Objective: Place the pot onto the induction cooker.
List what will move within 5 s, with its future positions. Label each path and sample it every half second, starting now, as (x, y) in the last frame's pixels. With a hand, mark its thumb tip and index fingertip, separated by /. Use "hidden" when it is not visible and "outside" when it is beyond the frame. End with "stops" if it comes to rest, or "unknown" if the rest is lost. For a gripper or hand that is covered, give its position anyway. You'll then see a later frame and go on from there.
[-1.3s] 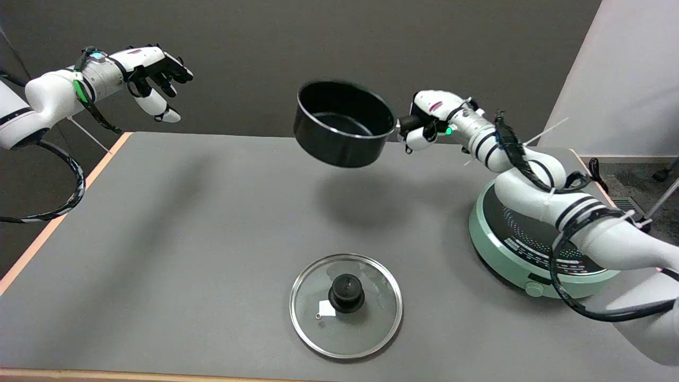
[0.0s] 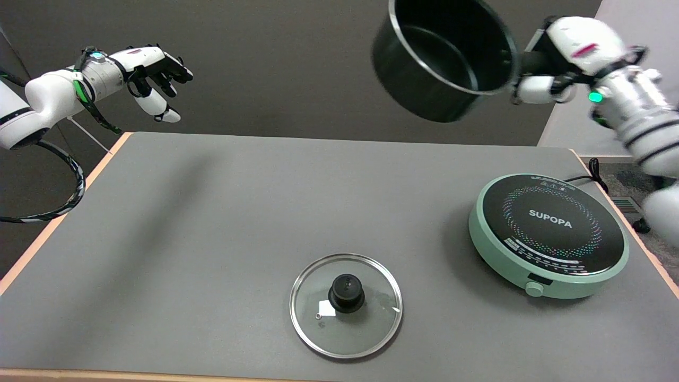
black saucepan: (447, 55) (497, 81) (547, 106) (597, 132) (581, 146) (565, 160) (571, 159) (592, 147) (612, 136) (619, 151) (622, 172)
right robot hand: (517, 89)/(527, 66) (564, 122)/(574, 102) (611, 156)/(620, 137) (659, 189)/(666, 173) (642, 197)/(653, 184) (624, 206)/(639, 194) outside outside outside outside outside

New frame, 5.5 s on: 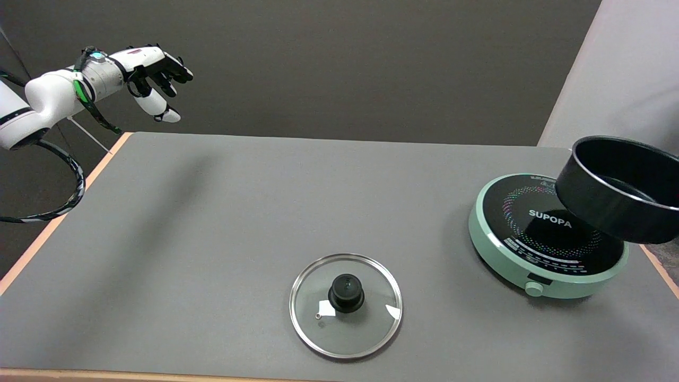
black saucepan: (626, 191) (619, 178) (612, 166) (606, 167) (600, 172) (598, 176) (603, 179) (606, 184) (606, 186) (595, 179) (593, 180)

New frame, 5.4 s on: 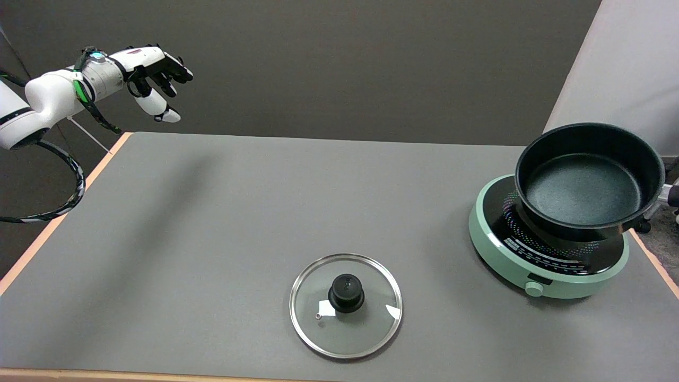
black saucepan: (592, 181) (582, 182) (576, 175) (576, 184) (574, 191) (572, 195) (570, 200) (568, 202) (567, 204) stops
right robot hand: (676, 216)/(678, 204) (663, 219)/(675, 206) (654, 210)/(668, 198) (651, 220)/(667, 210) (647, 227)/(664, 217) (645, 231)/(662, 221) (642, 236)/(660, 225) (639, 239)/(658, 227) (636, 246)/(656, 225) (631, 257)/(651, 216) (627, 269)/(647, 207)

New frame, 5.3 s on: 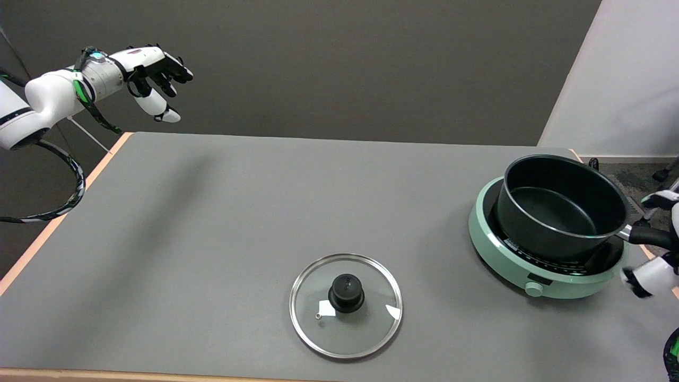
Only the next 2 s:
right robot hand: (624, 276)/(644, 202) (615, 292)/(665, 210) (606, 296)/(677, 218) (597, 281)/(676, 224) (591, 268)/(675, 229)

